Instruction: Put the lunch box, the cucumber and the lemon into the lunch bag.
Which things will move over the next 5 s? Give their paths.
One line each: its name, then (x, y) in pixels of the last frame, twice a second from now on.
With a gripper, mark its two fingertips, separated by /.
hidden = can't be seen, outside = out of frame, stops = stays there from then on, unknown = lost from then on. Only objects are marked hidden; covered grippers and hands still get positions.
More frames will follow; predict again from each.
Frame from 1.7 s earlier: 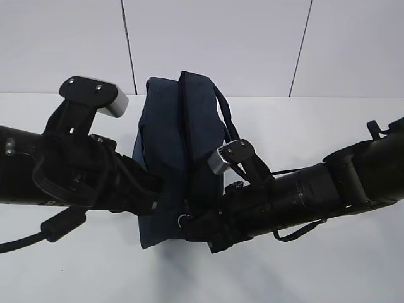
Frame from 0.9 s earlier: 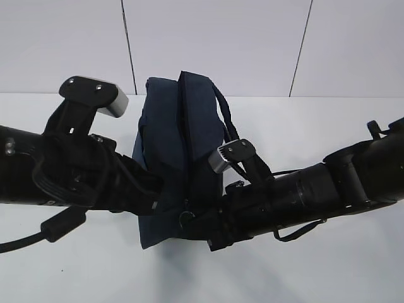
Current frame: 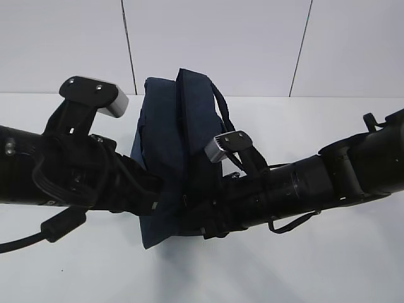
robot's right gripper: (177, 226)/(183, 221) (183, 223)/(184, 222) (183, 226)/(183, 225) (190, 237)/(190, 236) (192, 236)/(193, 235) (194, 235)/(195, 234) (191, 221)/(191, 220) (191, 220)/(191, 219) (183, 197)/(183, 196) (184, 195)/(185, 194) (186, 175)/(186, 174)

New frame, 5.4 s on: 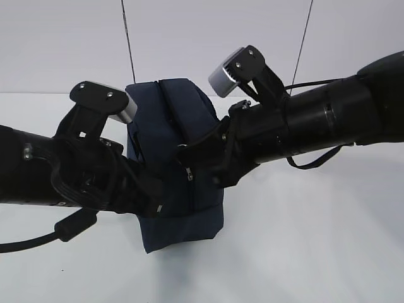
navy blue lunch bag: (177, 165) (176, 164) (175, 163) (173, 163) (172, 162) (175, 157) (174, 153) (178, 144) stops
robot's left gripper: (165, 189)/(166, 189) (165, 185)/(165, 186) (165, 185)/(165, 185) (165, 184)/(165, 184) (154, 191)/(154, 191) (149, 187)/(150, 187) (130, 173)/(130, 173) (113, 164)/(113, 164) (109, 153)/(112, 153) (135, 150)/(165, 165) (163, 144)/(192, 158)
robot's right gripper: (180, 161)/(180, 160) (179, 132)/(180, 131) (177, 114)/(178, 113) (161, 93)/(162, 93) (165, 77)/(166, 77) (187, 76)/(188, 76) (194, 62)/(194, 61) (200, 64)/(201, 64) (190, 79)/(191, 78) (184, 71)/(184, 70) (180, 74)/(181, 74)

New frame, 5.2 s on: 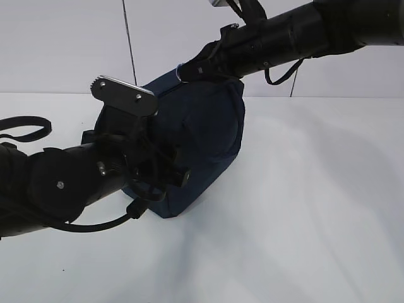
navy blue lunch bag: (177, 144) (177, 144) (174, 149) (170, 154) (172, 155) (174, 156) (173, 155) (173, 152) (176, 151) (179, 152) (173, 150)
robot's left gripper: (161, 142)/(187, 152) (174, 148)/(175, 148) (168, 161)/(168, 161) (156, 170)/(157, 170) (149, 171)/(150, 172) (148, 169)/(149, 169) (145, 165)/(146, 166) (143, 161)/(143, 161) (142, 158)/(142, 159) (139, 155)/(140, 155) (129, 150)/(130, 150)
robot's right gripper: (179, 78)/(180, 77) (180, 76)/(181, 76) (191, 67)/(192, 67) (193, 70)/(194, 69) (216, 69)/(216, 69) (224, 83)/(225, 84) (224, 75)/(225, 76) (230, 73)/(230, 74) (236, 104)/(236, 105) (253, 140)/(254, 140) (246, 121)/(254, 123)

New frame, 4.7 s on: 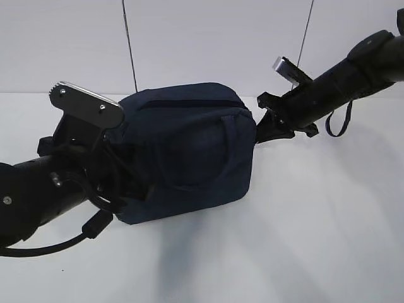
navy blue lunch bag: (181, 152) (169, 149) (165, 146) stops
robot's left gripper: (138, 153)/(138, 153) (120, 149)/(125, 151) (99, 143)/(117, 146) (109, 139)/(126, 140) (102, 122)/(120, 122) (60, 119)/(75, 124) outside outside outside stops
robot's right gripper: (252, 141)/(253, 141) (250, 114)/(260, 115) (253, 98)/(262, 97) (250, 109)/(257, 102) (263, 89)/(271, 82) (292, 79)/(301, 70) (355, 84)/(369, 74) outside outside outside outside

